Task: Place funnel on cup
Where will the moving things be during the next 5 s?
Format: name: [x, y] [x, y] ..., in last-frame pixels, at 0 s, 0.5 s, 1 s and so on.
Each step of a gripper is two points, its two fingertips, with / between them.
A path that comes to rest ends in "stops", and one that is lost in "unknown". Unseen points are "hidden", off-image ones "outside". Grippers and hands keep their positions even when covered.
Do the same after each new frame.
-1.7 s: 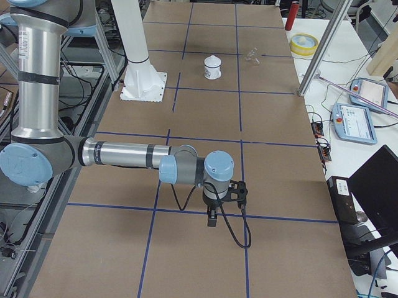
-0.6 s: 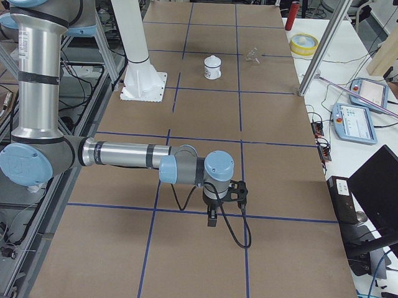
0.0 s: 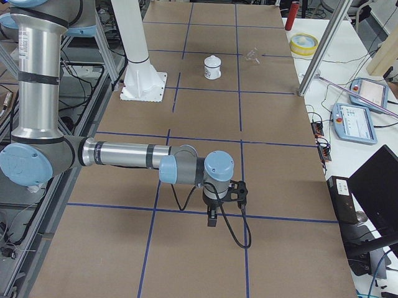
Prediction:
white cup lid: [213, 60] [213, 60] [213, 60] [213, 60] [213, 60] [213, 60] [213, 60] [213, 60] [215, 55] [217, 49] [219, 43]
robot's left gripper: outside [233, 6]/[232, 11] [226, 26]/[224, 31] [219, 40]/[217, 46] [215, 52]/[213, 60] [214, 56]/[213, 62] [213, 57]/[212, 62] [212, 58]/[211, 63] [211, 59]/[210, 62] [211, 56]/[210, 59] [217, 40]/[216, 43]

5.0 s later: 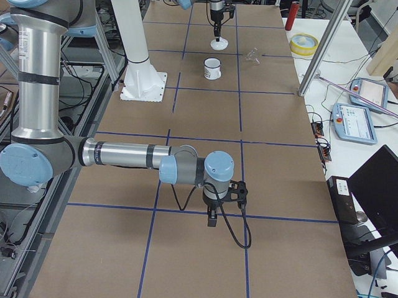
white cup lid: [219, 43] [218, 43] [218, 47] [218, 52] [218, 58] stops
clear funnel: [252, 56] [252, 56] [252, 56] [252, 56] [252, 56] [252, 56] [252, 56] [252, 56] [252, 56] [252, 56] [257, 48]
robot's left gripper: [217, 41]/[216, 44] [218, 38]/[217, 40] [216, 50]/[215, 52] [217, 54]/[216, 57] [218, 52]/[216, 58] [229, 43]/[228, 49] [239, 47]/[242, 51] [245, 51]/[250, 53] [249, 54]/[254, 55] [252, 56]/[254, 56] [257, 50]/[257, 50]

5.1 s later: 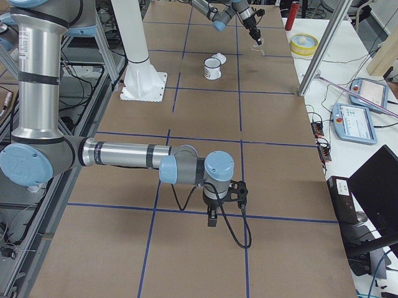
clear funnel: [258, 46] [250, 34] [241, 27] [227, 31] [220, 37] [218, 44] [215, 52] [214, 55] [212, 58] stops
robot's left gripper: [258, 47]/[258, 47] [251, 35]/[251, 35] [242, 26]/[242, 26] [228, 31]/[228, 31] [217, 41]/[217, 41] [214, 50]/[214, 51] [213, 56]/[213, 57] [210, 61]/[210, 62] [210, 61]/[210, 66] [213, 53]/[212, 62] [224, 45]/[224, 51]

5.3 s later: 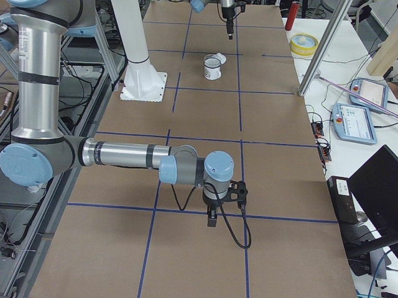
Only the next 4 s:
robot's left gripper: [230, 36]/[229, 42] [237, 14]/[235, 20] outside/[228, 5] outside/[224, 1] outside/[220, 2] stops

